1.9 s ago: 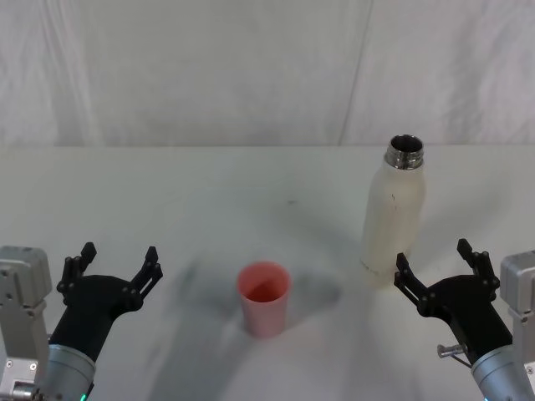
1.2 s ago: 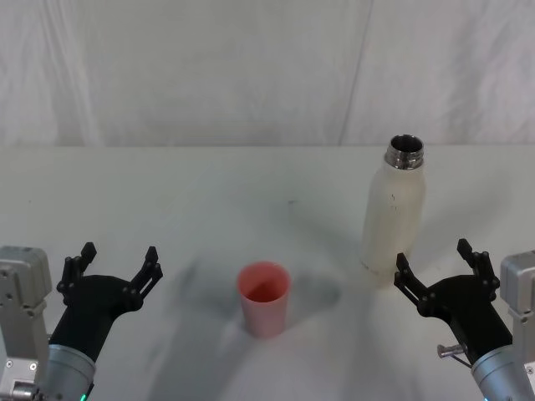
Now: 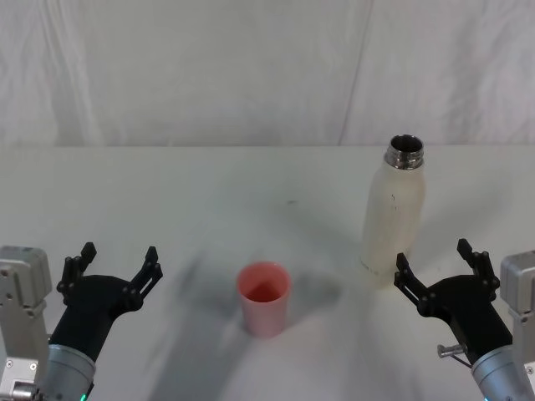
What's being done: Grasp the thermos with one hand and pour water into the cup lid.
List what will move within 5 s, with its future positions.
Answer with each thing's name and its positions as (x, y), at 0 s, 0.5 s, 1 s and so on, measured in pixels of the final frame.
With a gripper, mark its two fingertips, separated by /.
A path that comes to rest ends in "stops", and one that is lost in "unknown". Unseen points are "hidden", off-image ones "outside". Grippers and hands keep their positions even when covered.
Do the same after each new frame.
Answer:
robot's right gripper: (401, 255)/(458, 244) (401, 255)/(458, 244) (401, 255)/(458, 244) (400, 256)/(457, 244) (411, 260)/(468, 247) (432, 259)/(488, 246) (422, 254)/(475, 241) (403, 249)/(453, 232) (390, 253)/(438, 236) (384, 254)/(432, 238) (380, 246)/(428, 229)

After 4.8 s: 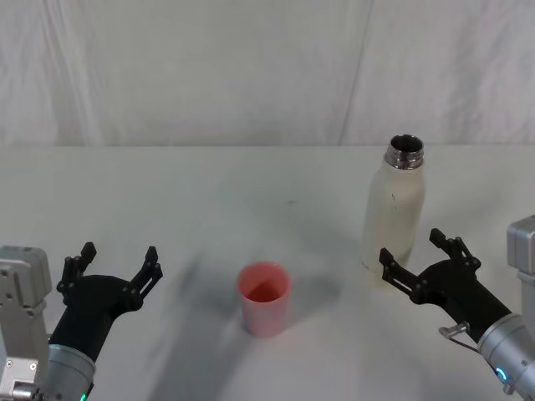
cream thermos bottle: (394, 214) (393, 213) (393, 213) (394, 214) (394, 214) (394, 214) (395, 214) (395, 214) (395, 213) (395, 210) (401, 195)
robot's right gripper: (382, 251)/(430, 234) (378, 236)/(425, 219) (372, 230)/(419, 213) (369, 228)/(415, 213) (364, 229)/(410, 215) (362, 226)/(407, 214) (363, 226)/(407, 214) (364, 226)/(407, 214) (364, 226)/(406, 214) (363, 225)/(406, 213) (368, 212)/(412, 195)

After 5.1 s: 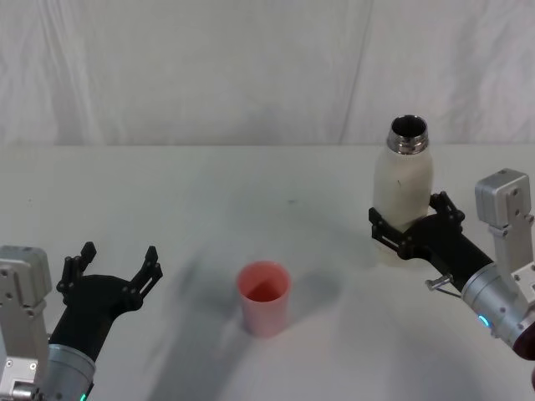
cream thermos bottle: (403, 191) (412, 187) (409, 188) (404, 190) (390, 193) (380, 203) (371, 213) (372, 212) (369, 211) (363, 214) (360, 221)
robot's right gripper: (371, 210)/(416, 190) (384, 212)/(429, 185) (390, 217)/(435, 185) (382, 210)/(426, 174) (369, 212)/(410, 172) (358, 227)/(394, 183) (358, 232)/(390, 188) (358, 228)/(388, 184) (356, 226)/(383, 182) (352, 227)/(376, 183) (349, 238)/(371, 193)

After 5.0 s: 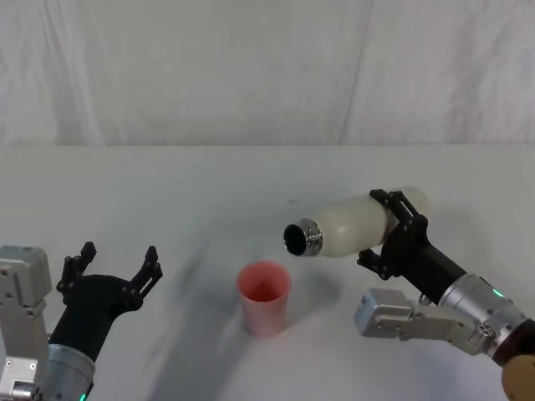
cream thermos bottle: (360, 221) (364, 225) (355, 227) (351, 223) (349, 218) (348, 215) stops
robot's right gripper: (349, 238)/(371, 193) (355, 242)/(377, 198) (348, 243)/(367, 200) (342, 240)/(358, 197) (340, 234)/(355, 192) (339, 229)/(352, 187) (338, 225)/(351, 183) (340, 225)/(353, 183) stops

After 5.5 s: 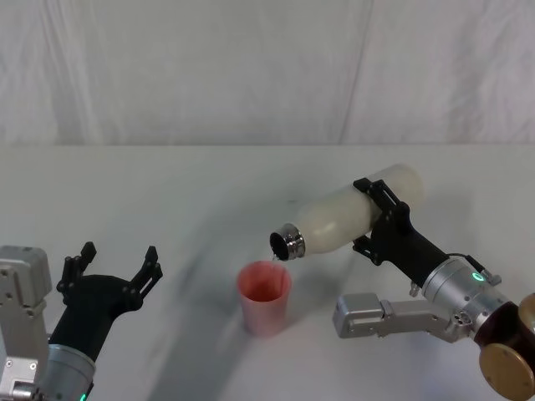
cream thermos bottle: (349, 211) (349, 211) (349, 212) (350, 213) (348, 216) (343, 217) (343, 211) (364, 202) (396, 197) (420, 193) (433, 194)
robot's right gripper: (343, 226)/(355, 184) (342, 226)/(355, 184) (342, 226)/(354, 184) (343, 227)/(355, 186) (341, 230)/(353, 188) (336, 233)/(350, 190) (330, 228)/(352, 182) (349, 223)/(383, 179) (372, 223)/(414, 182) (395, 217)/(442, 187) (404, 211)/(452, 193)

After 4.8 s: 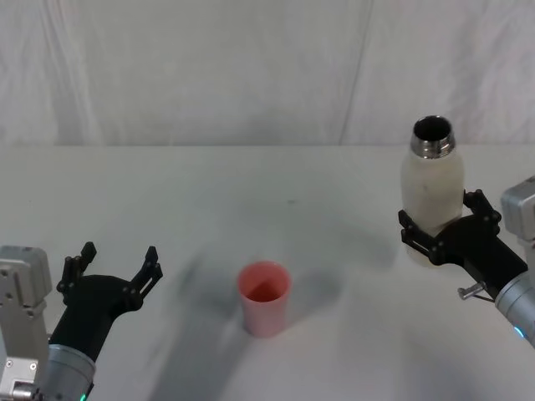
cream thermos bottle: (432, 190) (435, 200) (425, 205) (407, 211) (400, 206) (395, 207) stops
robot's right gripper: (401, 212)/(450, 188) (401, 215)/(447, 201) (390, 220)/(435, 206) (376, 225)/(419, 210) (369, 221)/(412, 206) (365, 221)/(407, 206) stops

